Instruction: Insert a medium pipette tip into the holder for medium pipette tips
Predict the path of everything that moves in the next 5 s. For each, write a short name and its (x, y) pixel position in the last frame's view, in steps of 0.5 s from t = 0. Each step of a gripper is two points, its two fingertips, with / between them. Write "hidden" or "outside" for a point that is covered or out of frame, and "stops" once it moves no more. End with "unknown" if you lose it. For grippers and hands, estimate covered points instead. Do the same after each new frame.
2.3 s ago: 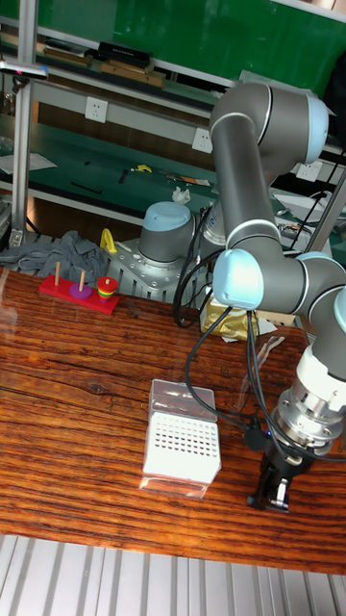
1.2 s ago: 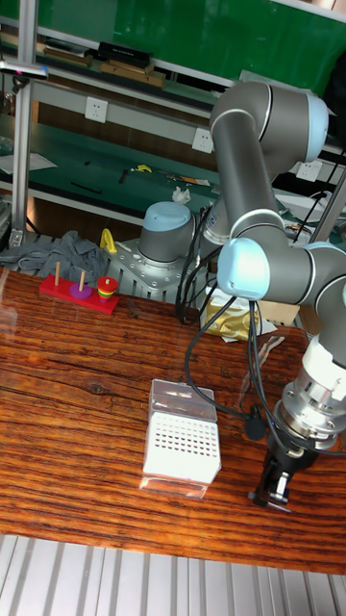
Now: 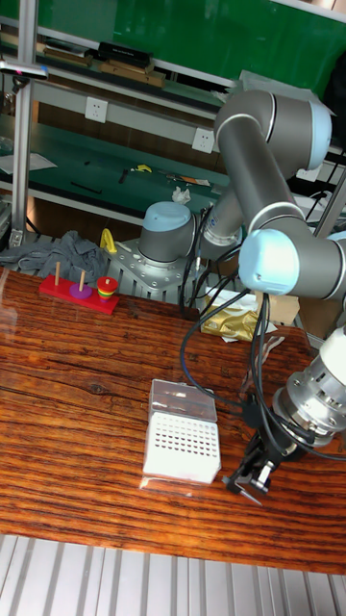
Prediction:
translucent blue pipette tip: (241, 490) (229, 486) (220, 479) (201, 462) (184, 447) (179, 428) (179, 417) (181, 410) (184, 404) (185, 400) (185, 398)
black robot gripper: (232, 490)/(235, 484) (221, 485)/(224, 480) (212, 478)/(215, 472) (193, 461)/(197, 456) (179, 444)/(182, 440) (174, 425)/(178, 421) (174, 413)/(179, 410) (176, 405)/(181, 403) (179, 399)/(184, 396) (179, 398)/(186, 395) (180, 397)/(187, 394)

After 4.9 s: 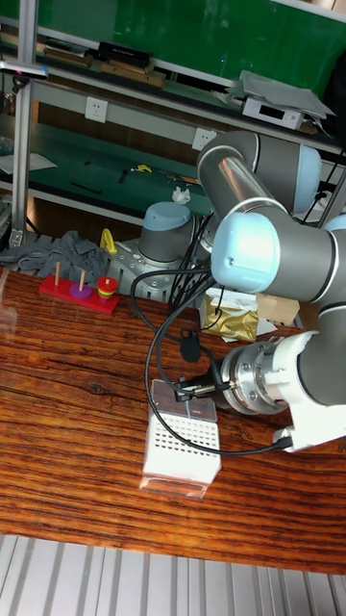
translucent blue pipette tip: (185, 398) (184, 400) (181, 403) (180, 405) (179, 407) (178, 408) (177, 408) (177, 409) (178, 409) stops
black robot gripper: (180, 397)/(187, 394) (178, 399)/(185, 396) (175, 402)/(182, 399) (174, 405)/(181, 401) (173, 407)/(180, 403) (171, 408)/(179, 404) (170, 408)/(178, 404) (170, 408)/(177, 405) (171, 409)/(179, 406) stops

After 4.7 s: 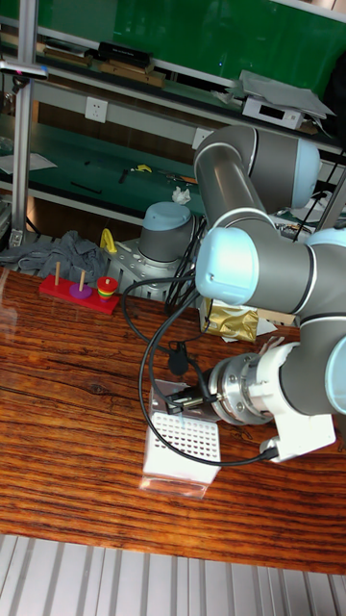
translucent blue pipette tip: (178, 410) (177, 413) (176, 415) stops
white pipette tip box with clear lid: (182, 433) (182, 436) (182, 438) stops

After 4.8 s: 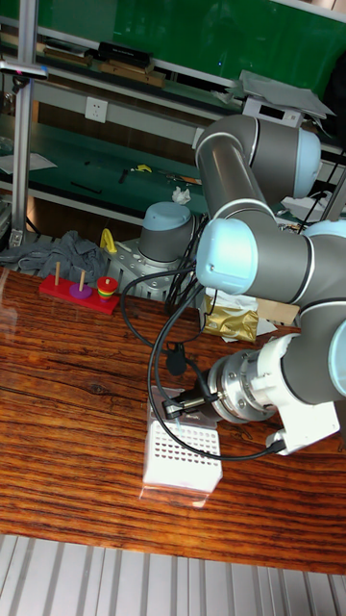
translucent blue pipette tip: (175, 417) (177, 419) (179, 420) (178, 422) (178, 423) (176, 424) (174, 424) (171, 424) (157, 429) (140, 435) (122, 441)
black robot gripper: (169, 415)/(176, 411) (172, 417)/(179, 413) (174, 419)/(181, 415) (174, 420)/(181, 416) (174, 421)/(181, 418) (173, 424)/(180, 418) (171, 426)/(180, 419) (170, 428)/(180, 419) (161, 432)/(169, 424) (150, 436)/(156, 429) (138, 441)/(144, 434)

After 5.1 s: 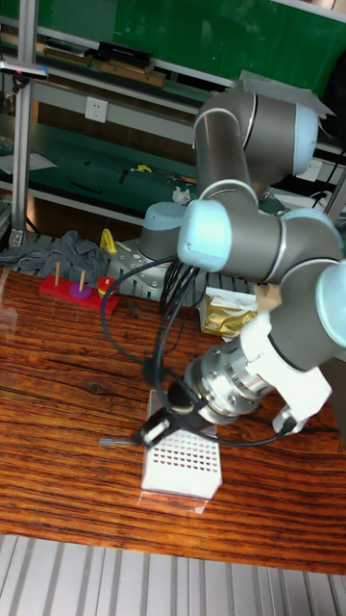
black robot gripper: (136, 442)/(141, 435) (116, 481)/(121, 473) (139, 488)/(142, 479) (166, 486)/(168, 477) (169, 477)/(170, 468) (171, 469)/(172, 460) (158, 460)/(159, 451) (143, 452)/(144, 443) (136, 445)/(137, 437) (129, 439)/(131, 430) (124, 434)/(126, 426)

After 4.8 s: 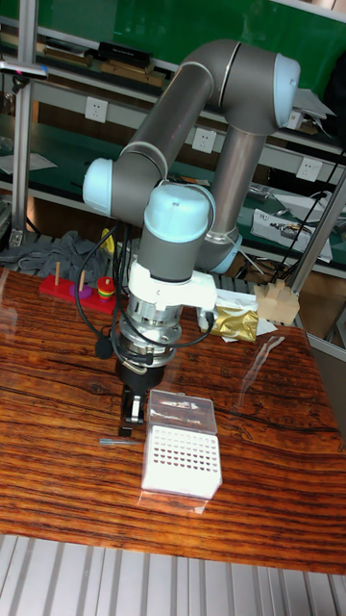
black robot gripper: (125, 435)/(126, 427) (123, 434)/(124, 426) (121, 434)/(122, 426) (117, 438)/(119, 430) (116, 442)/(117, 434) (117, 447)/(118, 439) (117, 449)/(119, 442) stops

